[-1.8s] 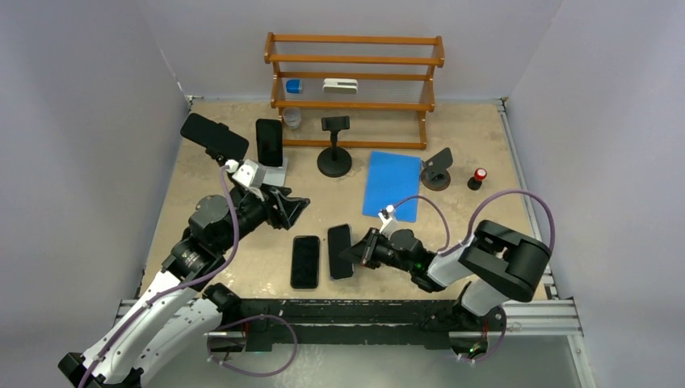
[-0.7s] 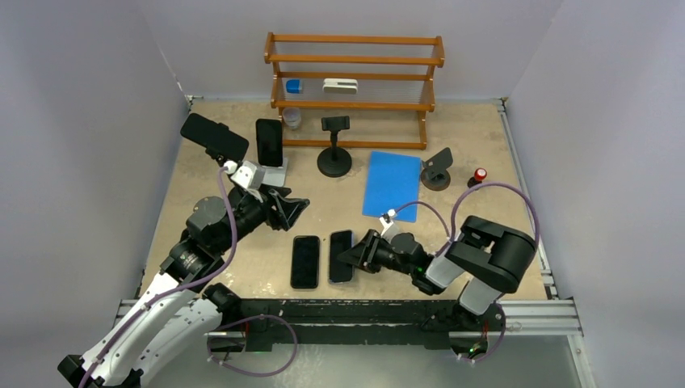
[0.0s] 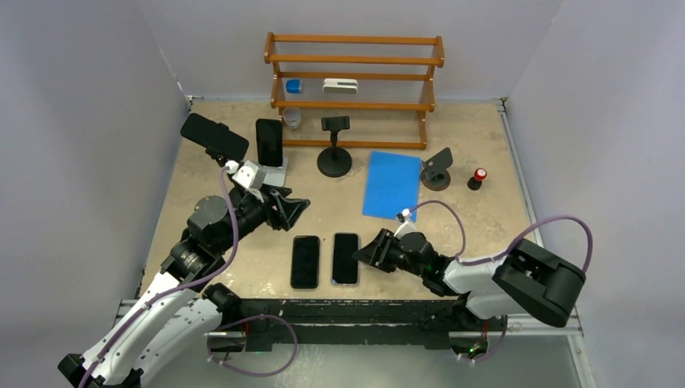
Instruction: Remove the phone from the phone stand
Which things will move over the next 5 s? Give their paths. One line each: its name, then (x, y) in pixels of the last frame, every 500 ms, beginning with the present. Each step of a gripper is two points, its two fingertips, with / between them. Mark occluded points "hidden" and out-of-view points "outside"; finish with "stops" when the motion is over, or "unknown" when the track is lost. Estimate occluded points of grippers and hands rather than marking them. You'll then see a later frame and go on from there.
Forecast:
black phone with light rim: (346, 258) (346, 258) (346, 258) (340, 261) (337, 262) (336, 261) (331, 259) (326, 257) stops
robot's right gripper: (353, 254)/(362, 258) (353, 247)/(363, 249) (350, 248)/(360, 249) (343, 251)/(352, 252) (344, 253)/(353, 255) (341, 270)/(350, 270) (335, 268)/(345, 268) (329, 264)/(340, 263) (332, 246)/(344, 245) (364, 174)/(388, 176) (421, 139)/(440, 153)

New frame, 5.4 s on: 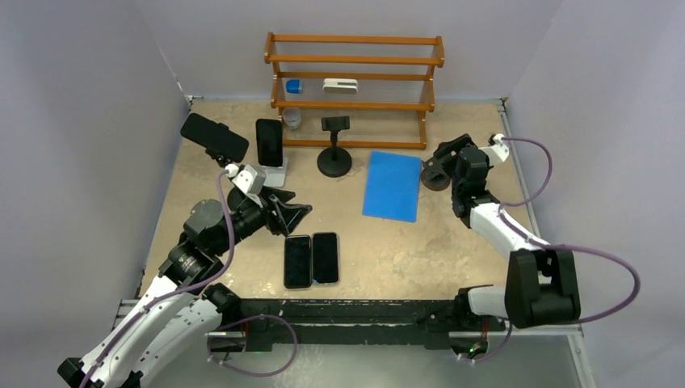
small dark grey phone stand: (437, 170) (437, 170) (437, 170) (435, 170) (434, 171) (434, 171) (434, 172) (436, 170) (433, 161) (375, 166) (356, 173)
robot's right gripper: (442, 144)/(457, 160) (443, 146)/(458, 162) (440, 152)/(452, 164) (441, 154)/(444, 157) (449, 138)/(449, 139) (443, 143)/(459, 158) (435, 160)/(443, 168) (439, 161)/(439, 161) (446, 147)/(446, 147) (371, 157)/(371, 157) (344, 169)/(344, 169)

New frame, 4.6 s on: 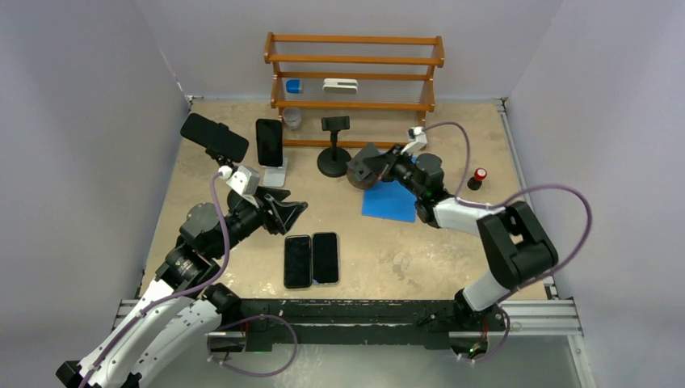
robot's left gripper: (292, 191)/(307, 202) (292, 191)/(307, 202) (292, 191)/(307, 202) (292, 191)/(307, 202) (293, 191)/(307, 201) (293, 191)/(308, 201) (289, 189)/(305, 198) (271, 169)/(291, 175) (259, 149)/(287, 153) (233, 160)/(261, 154) (216, 181)/(243, 166)
robot's right gripper: (365, 159)/(365, 159) (344, 169)/(344, 169) (361, 163)/(361, 163) (370, 156)/(370, 156) (367, 148)/(368, 148) (361, 149)/(377, 153) (377, 134)/(395, 137) (371, 171)/(386, 165) (368, 190)/(381, 183) stops

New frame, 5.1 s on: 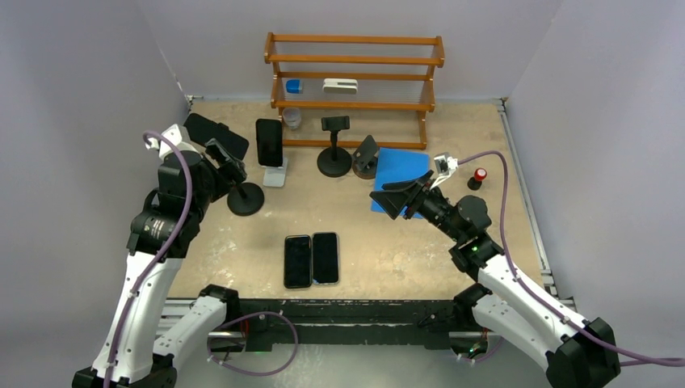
robot's left gripper: (215, 179)/(241, 163) (201, 169)/(221, 149) (201, 160)/(217, 141) (211, 156)/(223, 141) (216, 153)/(223, 142) (212, 149)/(220, 137) (211, 148)/(218, 138) (213, 147)/(216, 142) stops

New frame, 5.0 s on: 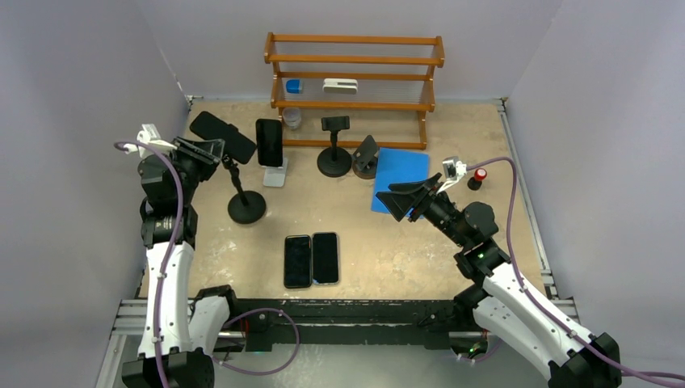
large black phone: (223, 137) (230, 140) (236, 148) (231, 157) (223, 167) (222, 169) (223, 168) (226, 167) (227, 166) (229, 163) (232, 156)
tall black round-base phone stand: (241, 187) (243, 195) (245, 199) (245, 205) (244, 209) (244, 209) (244, 209) (245, 209) stops
robot's left gripper: (217, 145)/(220, 140) (221, 143)/(225, 139) (227, 152)/(231, 148) (225, 165)/(229, 161) (225, 180)/(231, 173) (224, 182)/(232, 171) (217, 174)/(226, 164) (222, 171)/(226, 167) (222, 170)/(226, 166) (224, 165)/(228, 161) (225, 159)/(229, 154)

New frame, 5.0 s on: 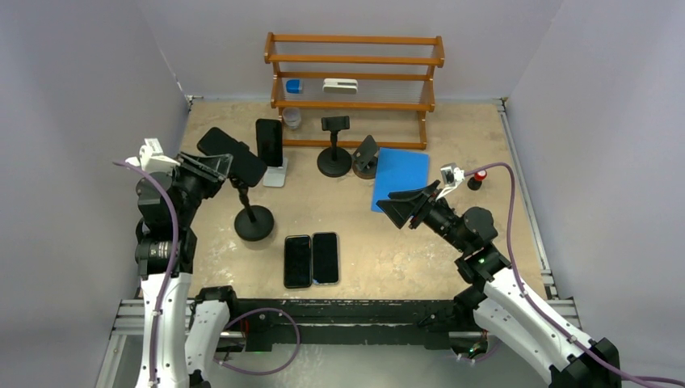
large black phone: (232, 156) (248, 144) (277, 137) (314, 140) (346, 149) (365, 158) (363, 161) stops
tall black round-base phone stand: (248, 205) (268, 193) (291, 186) (319, 190) (342, 196) (357, 202) stops
robot's left gripper: (225, 159)/(229, 154) (240, 148)/(243, 143) (269, 137)/(271, 133) (307, 135)/(309, 132) (340, 144)/(343, 142) (358, 153)/(361, 152) (356, 157)/(358, 156) (356, 159)/(359, 158) (354, 160)/(359, 159) (340, 157)/(353, 155) (299, 141)/(324, 140)
robot's right gripper: (378, 200)/(389, 193) (380, 199)/(390, 191) (383, 189)/(394, 182) (393, 185)/(406, 179) (409, 182)/(424, 175) (412, 181)/(429, 176) (413, 180)/(430, 175) (412, 177)/(430, 172) (411, 178)/(430, 173) (406, 171)/(427, 166) (401, 149)/(427, 153)

